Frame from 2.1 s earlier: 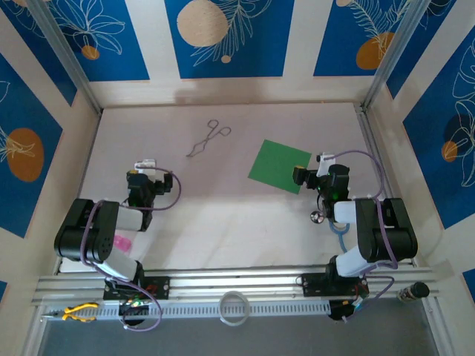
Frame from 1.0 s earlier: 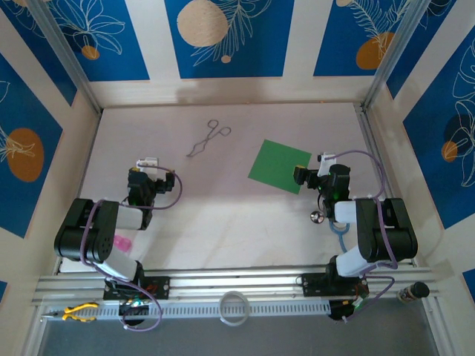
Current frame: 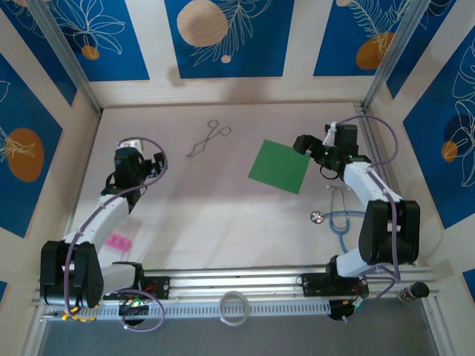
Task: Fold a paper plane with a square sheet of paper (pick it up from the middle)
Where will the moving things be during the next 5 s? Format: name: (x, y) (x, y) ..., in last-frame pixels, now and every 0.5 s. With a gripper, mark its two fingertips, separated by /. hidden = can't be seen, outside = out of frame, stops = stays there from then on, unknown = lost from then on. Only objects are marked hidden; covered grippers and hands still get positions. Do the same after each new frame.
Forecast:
green square sheet of paper: (281, 166) (281, 166) (278, 167) (256, 185) (243, 195) (230, 206) (228, 208) stops
robot's left gripper: (132, 160)/(158, 155) (166, 177)/(185, 166) (171, 182)/(190, 171) (167, 183)/(187, 173) (166, 186)/(186, 177) (180, 189)/(198, 184) (214, 198)/(233, 198) (216, 202)/(236, 204) (218, 204)/(237, 207) (214, 203)/(234, 207) (217, 197)/(238, 200)
robot's right gripper: (304, 142)/(324, 153) (280, 150)/(298, 161) (270, 163)/(289, 170) (247, 184)/(267, 186) (219, 201)/(239, 204) (236, 184)/(255, 192) (265, 188)/(283, 201) (270, 189)/(288, 203) stops

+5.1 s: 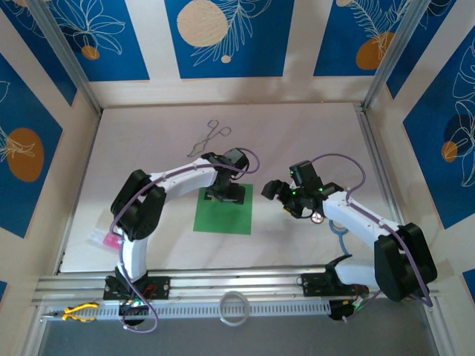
green square sheet of paper: (224, 209) (224, 209) (224, 209) (224, 209) (224, 209) (224, 209) (224, 208) (229, 204) (237, 200) (248, 198) (246, 202)
robot's left gripper: (218, 197)/(238, 200) (216, 200)/(237, 203) (215, 204)/(235, 207) (215, 204)/(235, 207) (215, 204)/(235, 208) (215, 205)/(235, 207) (216, 205)/(234, 207) (221, 203)/(232, 204) (233, 191)/(244, 191) (241, 194)/(248, 191) (236, 202)/(243, 198)

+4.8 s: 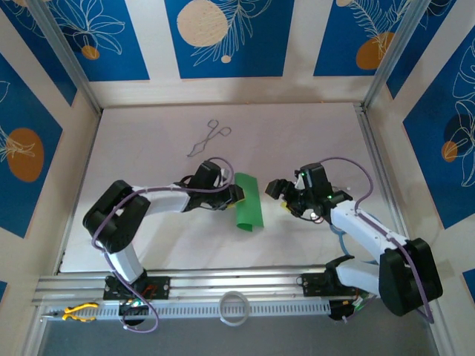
green square sheet of paper: (247, 201) (244, 204) (240, 206) (237, 207) stops
robot's left gripper: (239, 200)/(245, 196) (232, 205)/(240, 201) (225, 204)/(235, 201) (221, 205)/(231, 203) stops
robot's right gripper: (273, 186)/(287, 199) (264, 193)/(278, 203) (259, 193)/(274, 203) (258, 194)/(273, 204) (258, 194)/(273, 204) (258, 195)/(273, 205) (258, 195)/(273, 205) (258, 196)/(273, 206) (258, 196)/(274, 206) (259, 196)/(274, 206) (260, 197)/(270, 204)

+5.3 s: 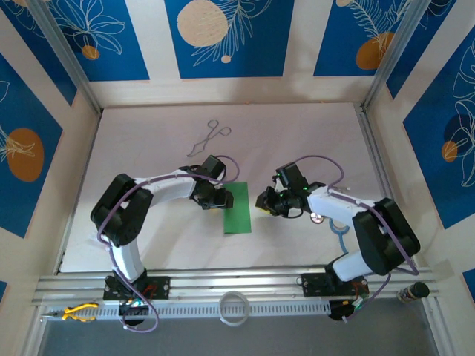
green square sheet of paper: (237, 208) (237, 208) (237, 208) (237, 208) (237, 208) (237, 208) (237, 208) (237, 207) (246, 201) stops
robot's left gripper: (219, 206)/(231, 206) (219, 206)/(231, 206) (219, 206)/(231, 206) (219, 206)/(231, 206) (219, 206)/(231, 206) (219, 206)/(231, 206) (219, 206)/(231, 206) (220, 205)/(233, 204) (229, 189)/(238, 187) (243, 191)/(243, 191) (238, 204)/(238, 203)
robot's right gripper: (261, 201)/(265, 203) (260, 200)/(264, 202) (260, 200)/(264, 202) (255, 200)/(255, 201) (258, 198)/(259, 198) (252, 202)/(252, 202) (246, 201)/(246, 201) (247, 200)/(247, 200) (256, 196)/(256, 196) stops

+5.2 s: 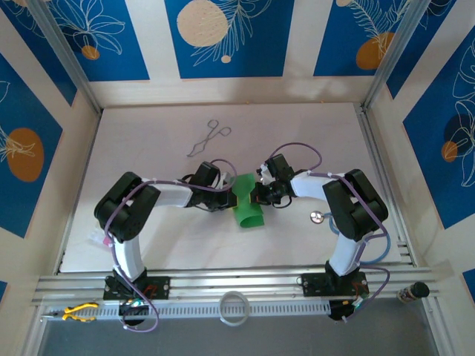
robot's left gripper: (238, 203)/(238, 203) (239, 199)/(240, 199) (238, 209)/(239, 208) (240, 205)/(241, 205) (239, 215)/(239, 215) (238, 211)/(239, 211) (240, 220)/(241, 219) (240, 218)/(241, 217) (245, 222)/(246, 221) (241, 227)/(243, 226) (238, 218)/(240, 217)

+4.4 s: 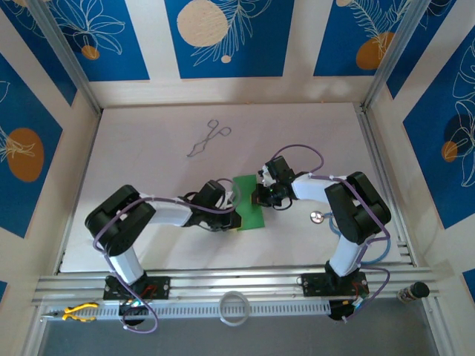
robot's left gripper: (242, 225)/(243, 225) (237, 226)/(238, 226) (240, 190)/(242, 189) (240, 196)/(241, 195) (240, 191)/(242, 191) (239, 189)/(241, 188) (239, 184)/(241, 184) (238, 185)/(239, 184) (235, 182)/(237, 181) (231, 179)/(233, 178) (228, 173)/(231, 172)

